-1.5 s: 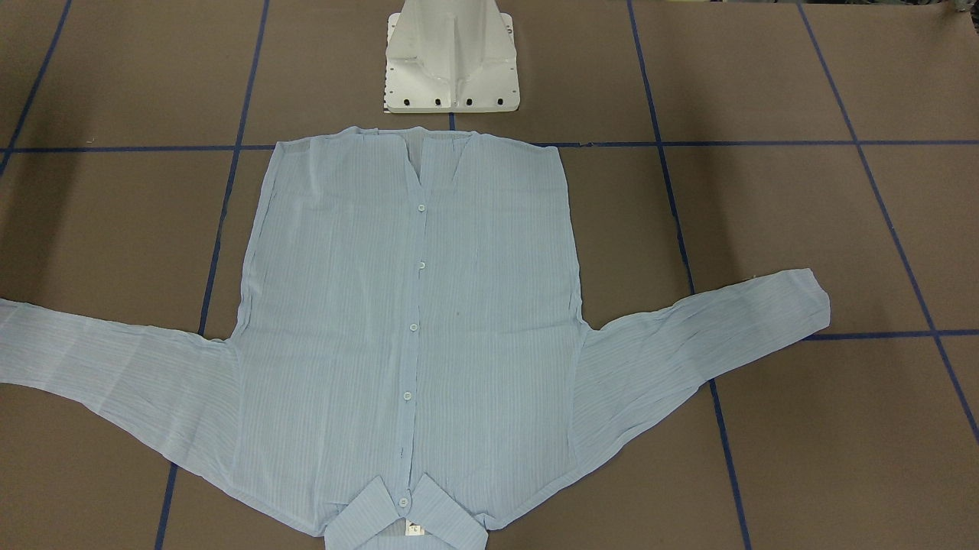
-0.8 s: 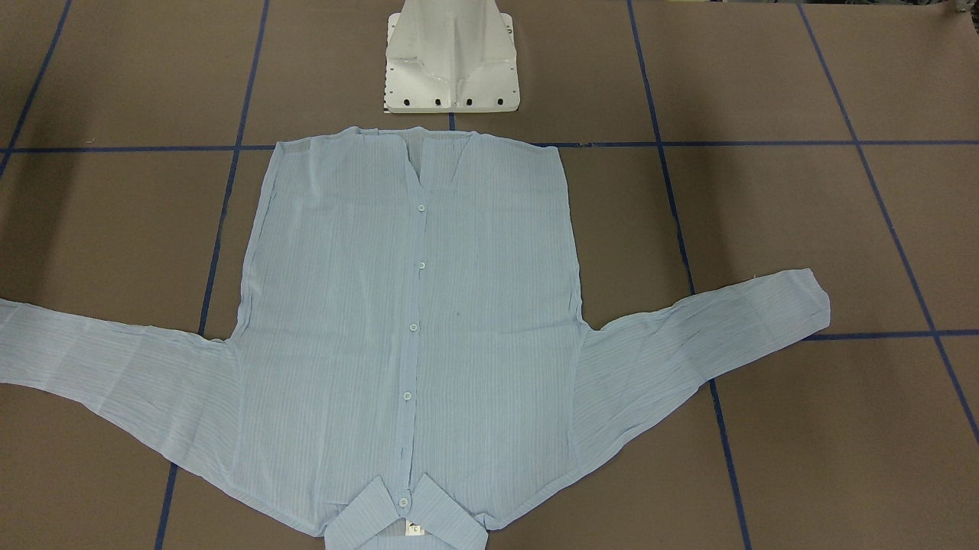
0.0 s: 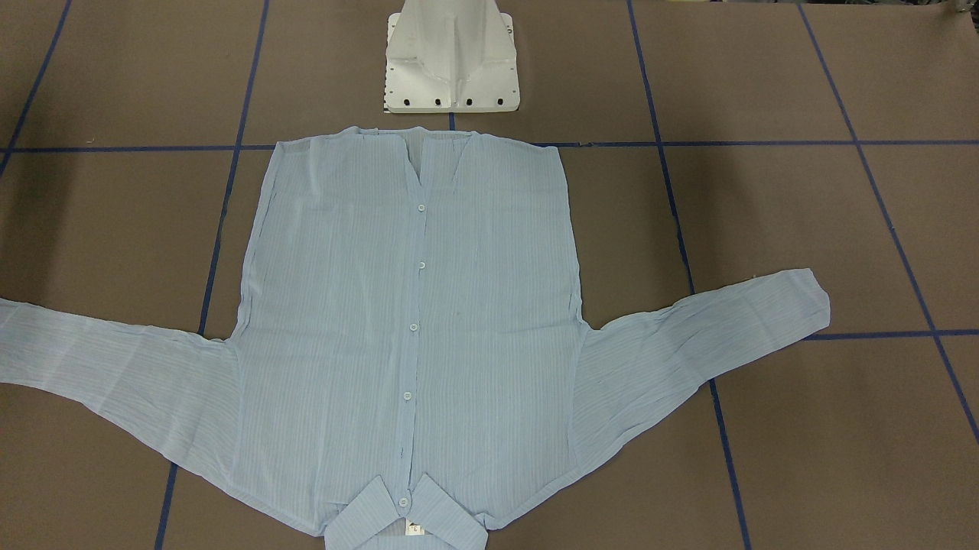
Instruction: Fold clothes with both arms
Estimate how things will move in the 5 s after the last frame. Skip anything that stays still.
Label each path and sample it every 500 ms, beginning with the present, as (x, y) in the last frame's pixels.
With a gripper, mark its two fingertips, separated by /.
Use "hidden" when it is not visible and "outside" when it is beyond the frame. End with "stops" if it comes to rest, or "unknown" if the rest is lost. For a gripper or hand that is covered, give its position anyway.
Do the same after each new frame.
robot's right gripper: outside outside outside outside outside outside outside outside outside (48, 337)/(48, 337) (221, 323)/(221, 323)

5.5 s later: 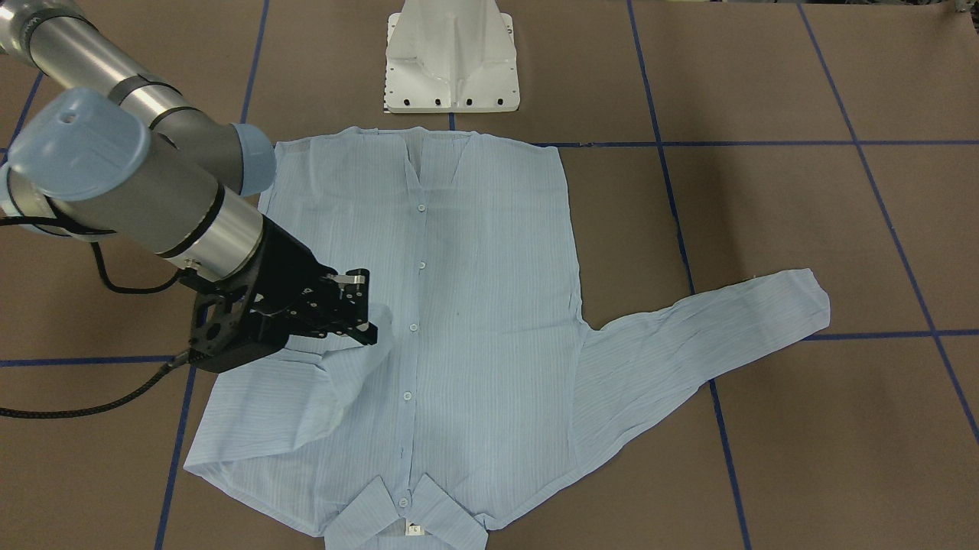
robot's left gripper: outside outside outside outside outside outside (962, 275)/(908, 265) (867, 286)/(818, 276) (852, 301)/(805, 291) (844, 306)/(810, 300) (838, 306)/(812, 302)
robot's right gripper: (371, 336)/(371, 336) (430, 336)/(430, 336) (478, 346)/(478, 346) (521, 354)/(520, 354) (570, 333)/(522, 345) (541, 322)/(481, 333) (422, 309)/(359, 323) (324, 298)/(258, 316) (305, 297)/(239, 316) stops

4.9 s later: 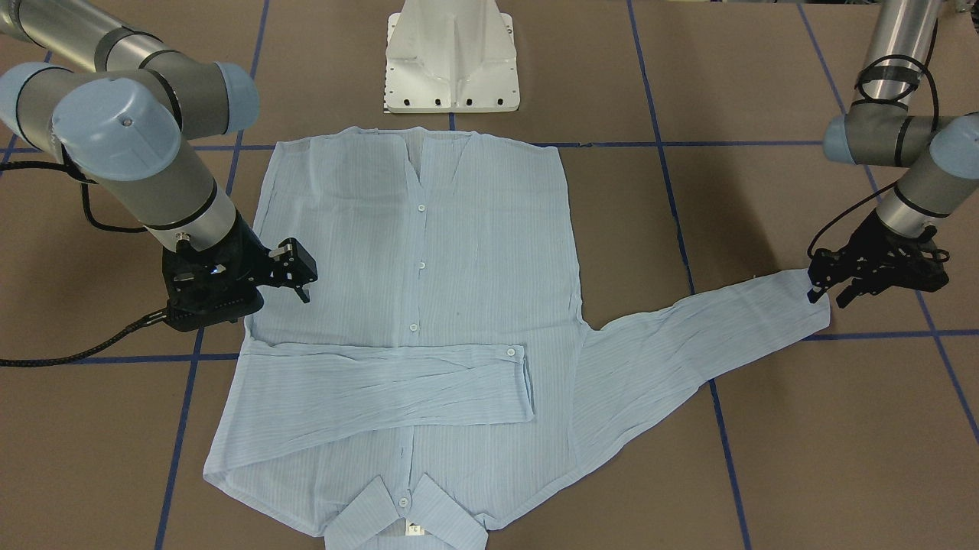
light blue button-up shirt: (441, 338) (441, 338) (440, 338) (439, 338) (437, 338) (421, 336) (412, 336) stops
robot's left gripper: (839, 306)/(812, 302) (833, 305)/(809, 301) (823, 303)/(812, 301) (808, 296)/(807, 295) (758, 291)/(757, 291) (632, 286)/(631, 286) (472, 268)/(471, 268) (411, 274)/(410, 274) (354, 301)/(353, 301) (311, 300)/(310, 300) (321, 294)/(278, 286)
robot's right gripper: (307, 298)/(241, 317) (306, 300)/(240, 318) (305, 300)/(239, 319) (302, 301)/(236, 320) (255, 299)/(188, 316) (140, 282)/(71, 299) (56, 269)/outside (40, 268)/outside (37, 270)/outside (39, 271)/outside (47, 267)/outside

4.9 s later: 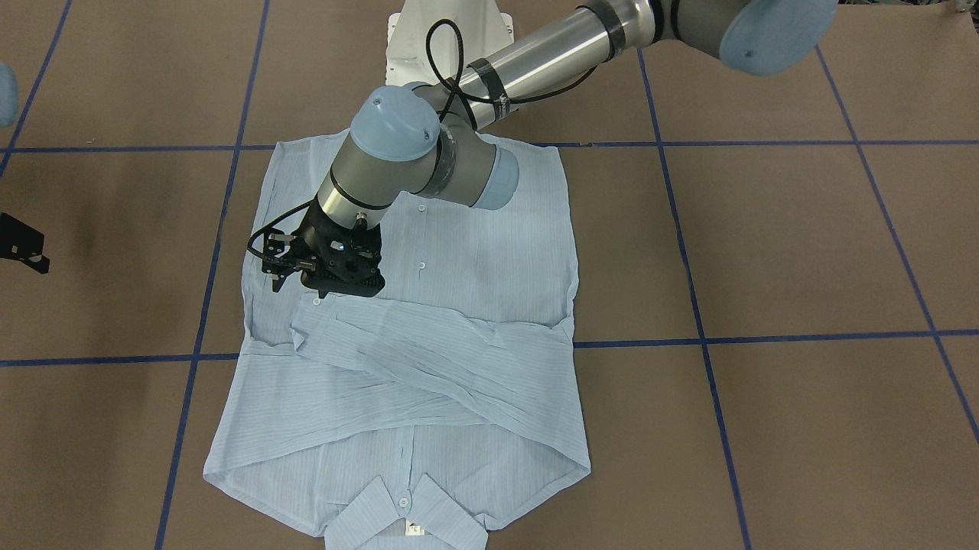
robot's left gripper: (315, 295)/(282, 289) (375, 288)/(316, 276) (479, 257)/(424, 244) (565, 211)/(510, 197) (583, 202)/(528, 189) (582, 202)/(528, 188) (581, 201)/(526, 186) (581, 200)/(526, 186) (580, 200)/(526, 186) (586, 203)/(532, 191) (593, 188)/(544, 185)
robot's right gripper: (45, 269)/outside (67, 251)/(1, 262) (136, 219)/(77, 228) (221, 191)/(169, 197) (287, 160)/(239, 163) (294, 153)/(250, 155) (298, 155)/(267, 156) (293, 159)/(269, 159) (287, 158)/(274, 158) stops

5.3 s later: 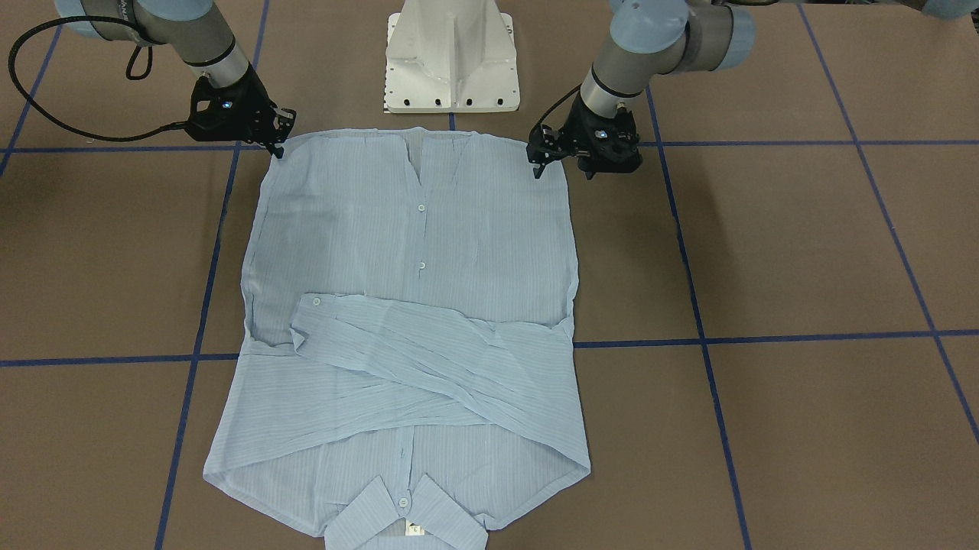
light blue button-up shirt: (405, 335) (405, 335) (405, 335) (405, 335) (405, 335) (405, 335) (405, 337) (404, 339) (403, 358) (402, 377) (402, 392)
robot's left gripper: (572, 162)/(527, 163) (561, 153)/(525, 155) (564, 162)/(532, 165) (559, 165)/(541, 167) (551, 163)/(551, 163) (555, 148)/(554, 148) (557, 150)/(557, 150) (559, 158)/(558, 158) (568, 181)/(567, 181) (584, 236)/(584, 236) (579, 303)/(578, 303)
robot's right gripper: (279, 158)/(279, 158) (278, 160)/(278, 160) (273, 163)/(272, 163) (271, 164)/(271, 164) (268, 165)/(268, 165) (259, 165)/(259, 165) (249, 168)/(249, 168) (242, 172)/(242, 172) (234, 198)/(234, 198) (221, 242)/(221, 242) (223, 290)/(222, 290)

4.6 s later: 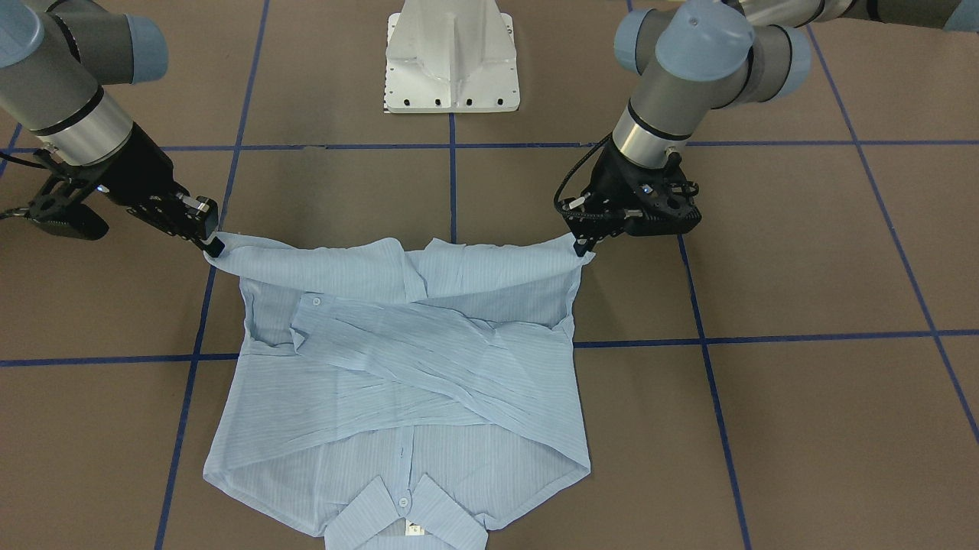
light blue button-up shirt: (402, 382) (402, 396) (403, 407) (404, 408) (405, 409) (407, 409) (407, 409) (407, 409) (396, 402) (371, 382) (356, 371)
robot's left gripper: (580, 254)/(580, 254) (584, 327)/(583, 327) (600, 395)/(600, 395) (608, 410)/(608, 410) (610, 411)/(603, 412) (632, 403)/(585, 411) (635, 395)/(580, 405) (639, 387)/(585, 397) (641, 386)/(587, 396) (640, 384)/(587, 395) (638, 364)/(587, 375)
robot's right gripper: (220, 252)/(220, 252) (225, 311)/(225, 311) (205, 384)/(205, 384) (225, 434)/(225, 434) (227, 449)/(226, 449) (245, 436)/(201, 427) (262, 360)/(210, 357) (266, 329)/(217, 328) (259, 325)/(246, 325) (237, 304)/(237, 304) (216, 191)/(215, 191)

